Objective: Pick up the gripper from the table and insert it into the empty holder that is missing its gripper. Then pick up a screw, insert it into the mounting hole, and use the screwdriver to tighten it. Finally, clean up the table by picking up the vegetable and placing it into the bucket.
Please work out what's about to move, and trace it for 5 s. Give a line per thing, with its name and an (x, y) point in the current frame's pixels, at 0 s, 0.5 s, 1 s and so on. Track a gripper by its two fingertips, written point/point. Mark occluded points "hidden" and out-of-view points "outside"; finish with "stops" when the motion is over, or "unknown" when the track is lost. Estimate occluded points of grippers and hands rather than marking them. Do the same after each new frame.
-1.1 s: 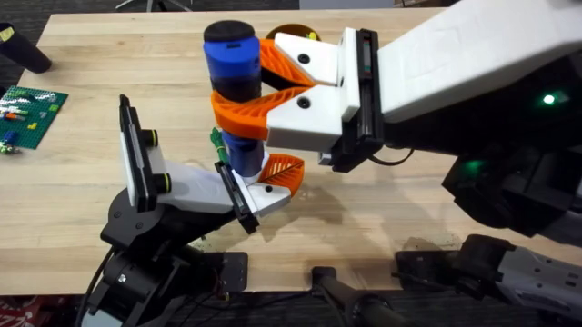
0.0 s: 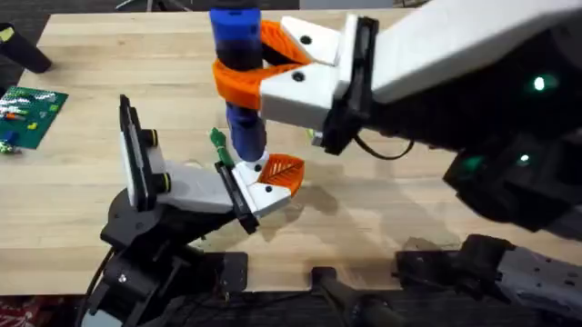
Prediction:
blue electric screwdriver: (241, 69) (236, 70) (231, 71) (231, 72) (227, 73) (228, 66) (232, 69) (231, 70) (230, 73) stops
right gripper: (215, 68)/(220, 43) (207, 69)/(212, 43) (199, 70)/(204, 43) (199, 70)/(204, 43) (195, 71)/(200, 44) (196, 64)/(201, 37) (200, 67)/(204, 40) (199, 69)/(203, 42) (198, 71)/(202, 45) stops

